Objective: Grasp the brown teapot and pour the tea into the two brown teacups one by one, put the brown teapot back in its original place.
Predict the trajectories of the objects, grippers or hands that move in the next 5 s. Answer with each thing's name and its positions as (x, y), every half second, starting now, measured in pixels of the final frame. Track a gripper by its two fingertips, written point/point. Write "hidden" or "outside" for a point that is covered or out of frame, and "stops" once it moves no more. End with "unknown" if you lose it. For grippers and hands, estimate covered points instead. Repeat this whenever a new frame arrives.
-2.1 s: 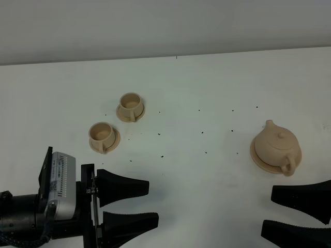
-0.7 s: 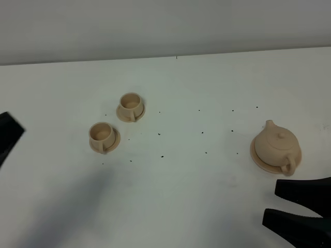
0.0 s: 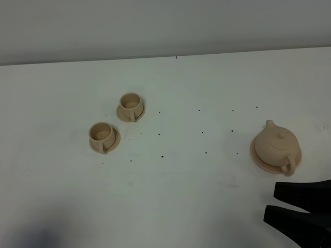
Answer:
right gripper: (275, 190)/(265, 214) (277, 188)/(267, 209) (284, 190)/(273, 204) (292, 191)/(279, 199) (300, 162)/(294, 175) (310, 167)/(298, 174) (311, 163)/(291, 166) (302, 153)/(283, 157) (300, 156)/(280, 159) (301, 156)/(281, 160) (303, 157)/(283, 160)

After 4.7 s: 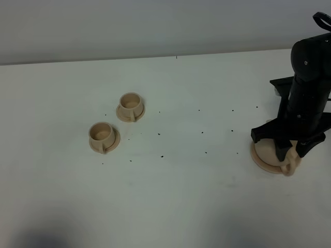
right gripper: (301, 157)/(281, 160) (304, 157)/(284, 160) (303, 156)/(282, 162) (313, 160)/(285, 170) (318, 159)/(285, 167) (318, 158)/(283, 163) (313, 162)/(280, 166) (311, 162)/(282, 167) (306, 164)/(287, 167) (300, 164)/(290, 166) (300, 163)/(291, 165)

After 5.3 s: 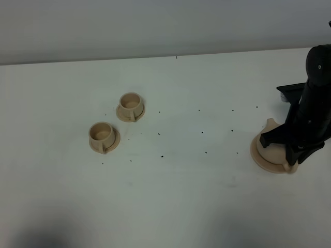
brown teapot: (278, 145) (280, 140) (274, 145) (264, 161) (263, 149) (234, 109) (205, 104) (176, 99) (166, 95) (163, 91) (161, 89)
right gripper: (300, 163)/(292, 165) (302, 157)/(294, 159) (302, 159)/(296, 162) (292, 162)/(290, 167) (290, 148)/(288, 152) (260, 110)/(259, 114) (228, 104)/(226, 108) (196, 99)/(194, 102) (185, 94)/(183, 98) (183, 90)/(181, 94) (181, 88)/(179, 91)

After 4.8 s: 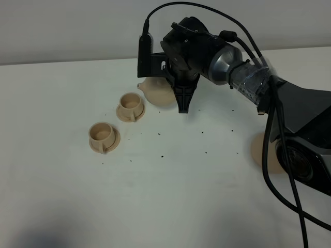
brown teapot: (160, 89) (161, 90) (155, 82) (152, 77) (152, 76) (154, 79) (154, 76) (154, 75) (154, 74) (155, 70) (154, 69)
right gripper: (181, 88)/(179, 91) (181, 87)/(179, 91) (175, 79)/(173, 82) (172, 75)/(170, 78) (171, 74)/(170, 78) (173, 75)/(171, 79) (172, 69)/(171, 72) (171, 66)/(170, 70) (171, 64)/(170, 68) (170, 59)/(169, 63) (169, 58)/(168, 61)

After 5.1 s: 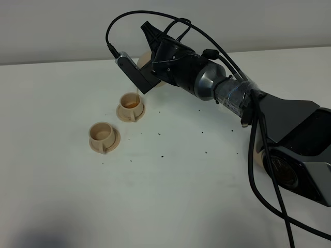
brown teapot: (154, 69) (147, 68) (144, 67) (143, 66) (141, 64) (141, 63) (142, 62) (142, 63) (141, 65) (144, 70) (152, 78)
right gripper: (169, 57)/(168, 61) (162, 56)/(161, 59) (158, 54)/(157, 58) (156, 53)/(155, 56) (154, 50)/(153, 54) (154, 50)/(153, 53) (155, 49)/(154, 52) (155, 50)/(154, 54) (155, 52)/(154, 55) (159, 58)/(158, 62) (169, 70)/(168, 74)

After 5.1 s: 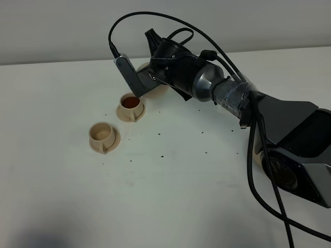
brown teapot: (153, 80) (158, 80) (164, 87) (164, 87) (147, 99) (129, 113) (132, 119) (133, 133) (132, 136) (130, 135) (128, 127)
right gripper: (171, 72)/(170, 75) (179, 76)/(178, 80) (187, 86)/(185, 89) (186, 87)/(184, 91) (170, 100)/(167, 103) (155, 115)/(152, 119) (160, 121)/(157, 125) (160, 135)/(157, 139) (159, 138)/(156, 142) (156, 136)/(153, 139) (153, 127)/(150, 131)

